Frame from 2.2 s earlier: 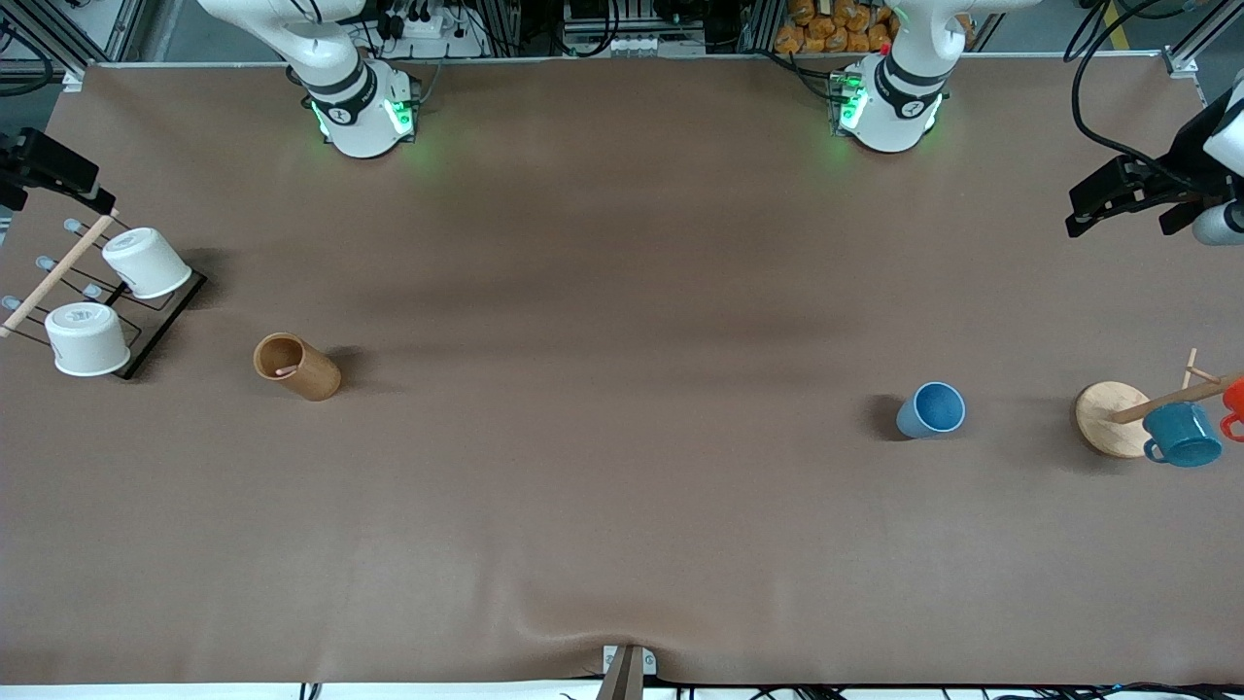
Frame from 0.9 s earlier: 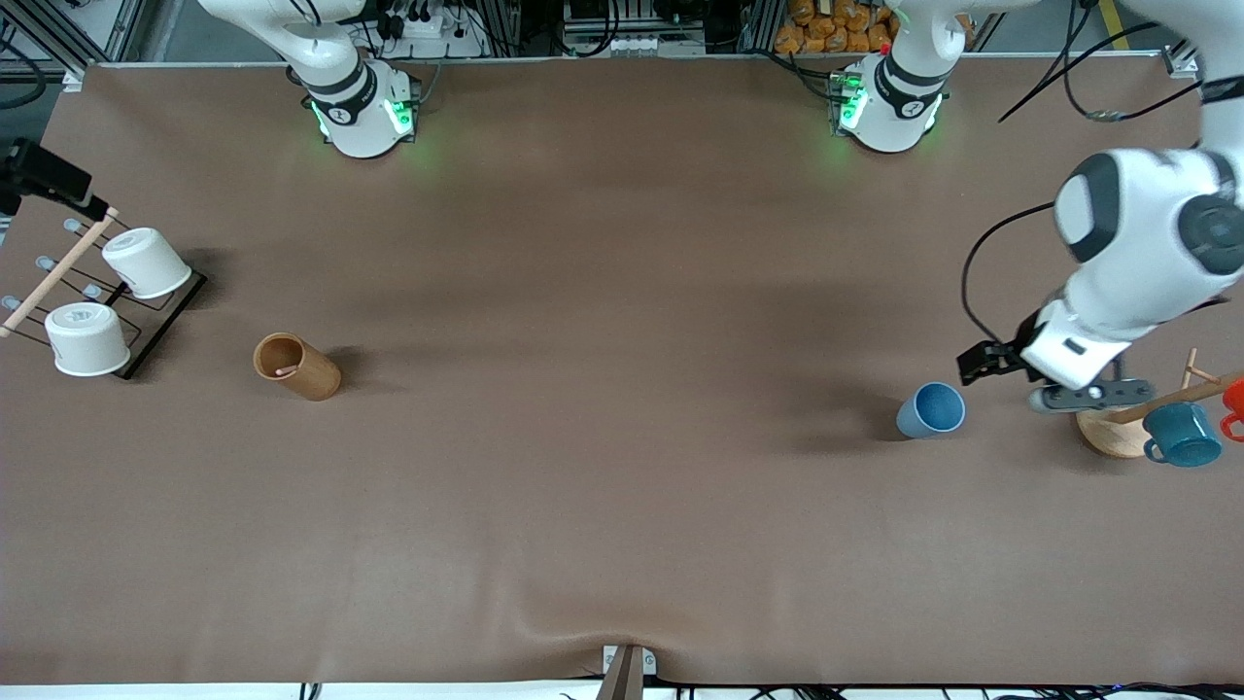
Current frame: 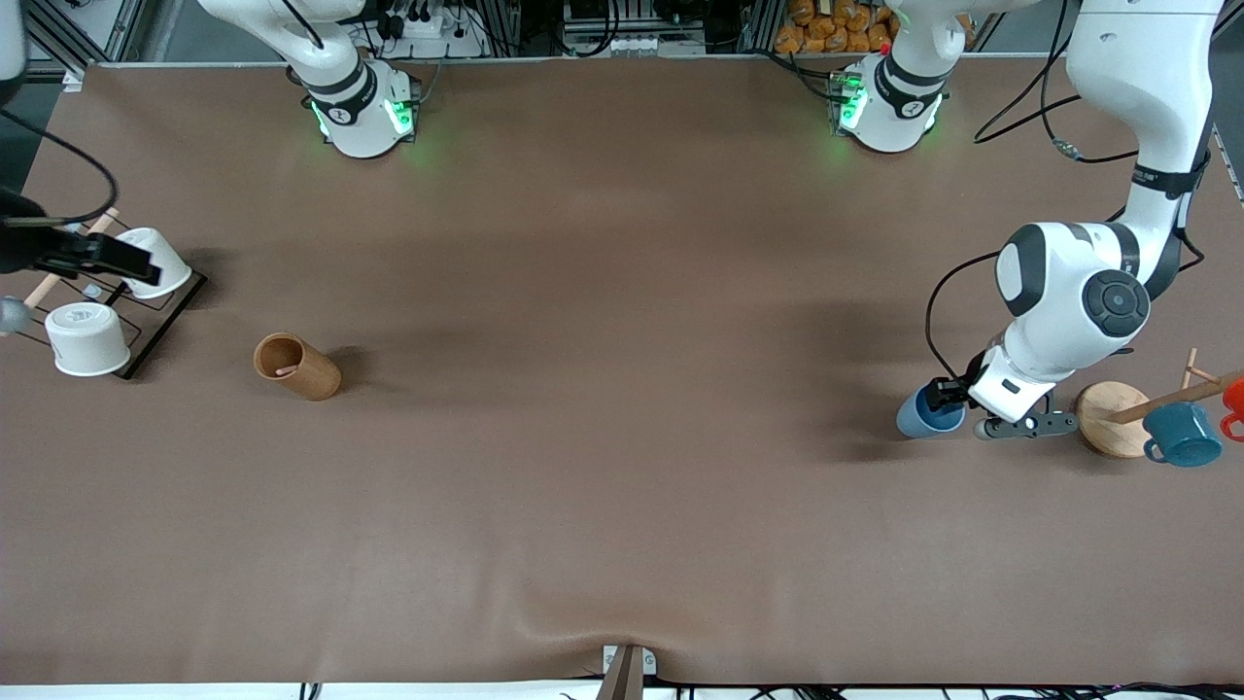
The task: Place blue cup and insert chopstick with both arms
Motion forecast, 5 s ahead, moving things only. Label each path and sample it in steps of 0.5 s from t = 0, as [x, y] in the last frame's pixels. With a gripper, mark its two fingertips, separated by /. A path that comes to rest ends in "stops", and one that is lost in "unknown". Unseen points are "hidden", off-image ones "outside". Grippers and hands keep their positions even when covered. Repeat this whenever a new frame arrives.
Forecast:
blue cup: [931, 410] [927, 410] [789, 395] [668, 370] [613, 358] [605, 356] stops
robot's left gripper: [933, 408]/[971, 404] [951, 411]/[954, 411] [813, 399]/[815, 400] [666, 367]/[669, 367] [628, 356]/[632, 357] [607, 344]/[649, 349] [705, 383]/[771, 377] [886, 368]/[956, 352] [1034, 291]/[1119, 290] [1089, 247]/[1177, 246] [1084, 248]/[1168, 247]
robot's right gripper: [78, 270]/[153, 276] [104, 283]/[176, 290] [150, 326]/[218, 331] [212, 370]/[277, 370] [227, 379]/[289, 380] [247, 370]/[306, 374] [265, 372]/[288, 375] [273, 372]/[283, 373] [271, 373]/[278, 374] [250, 369]/[257, 370] [214, 358]/[222, 358]

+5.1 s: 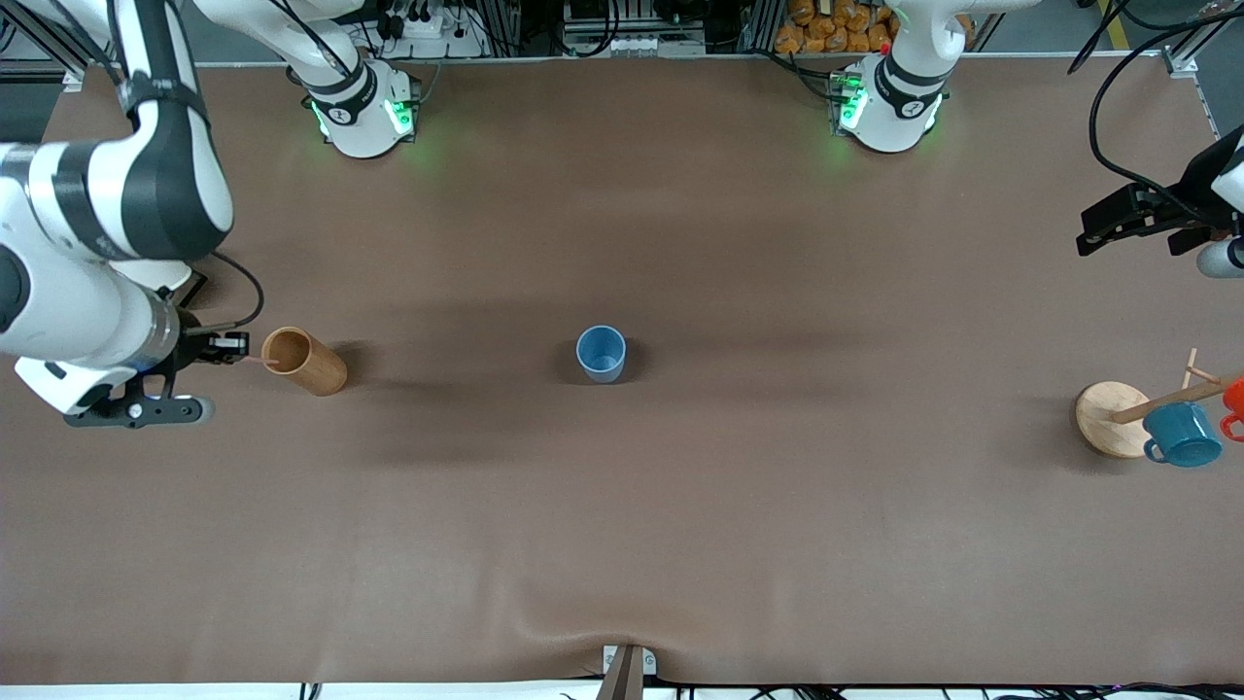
pink chopstick: hidden hidden [521, 364] [550, 362] [579, 351] [595, 340] [601, 347] [601, 354] hidden hidden [599, 371]
robot's right gripper: [216, 356]/[224, 356] [303, 351]/[311, 350] [438, 347]/[446, 346] [533, 346]/[541, 346] [562, 325]/[570, 325] [580, 315]/[587, 314] [584, 322]/[592, 322] [590, 336]/[597, 335] [584, 345]/[591, 345] [583, 350]/[590, 349] [563, 351]/[606, 350]

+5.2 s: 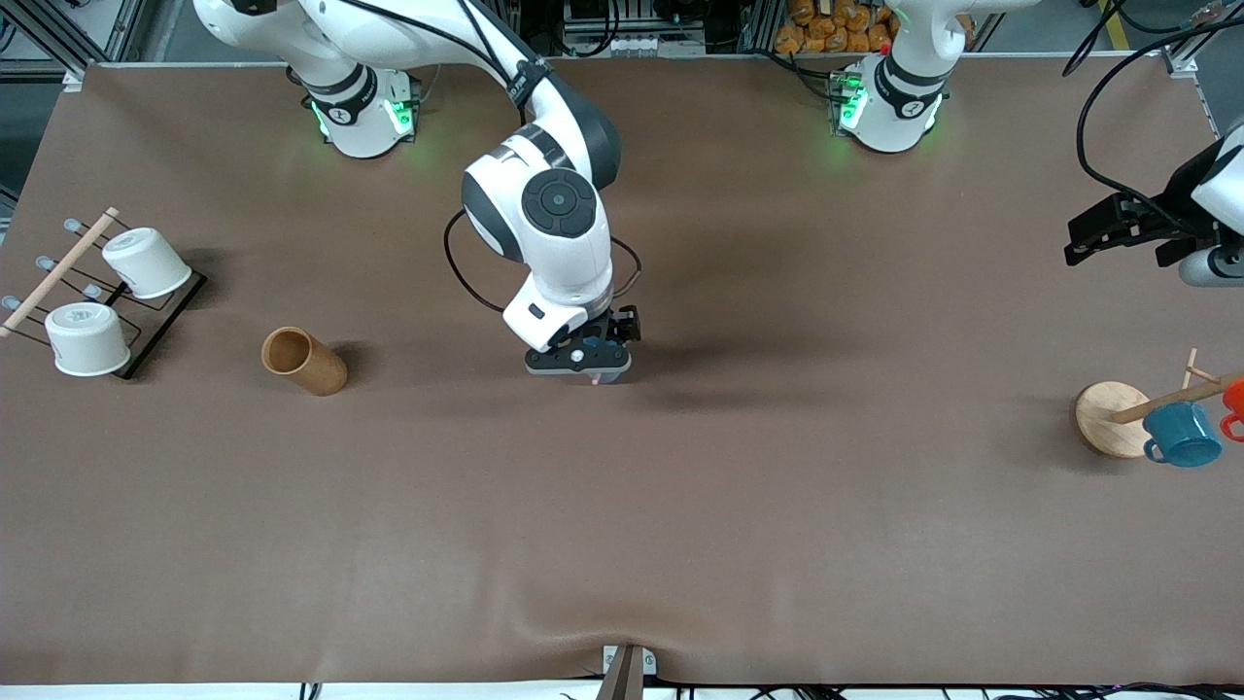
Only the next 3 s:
robot's right gripper: [555, 350]/[613, 348] [527, 349]/[591, 347] [375, 378]/[447, 378] [196, 360]/[275, 356] [32, 267]/[121, 266] [2, 204]/[91, 206] [18, 207]/[105, 207]

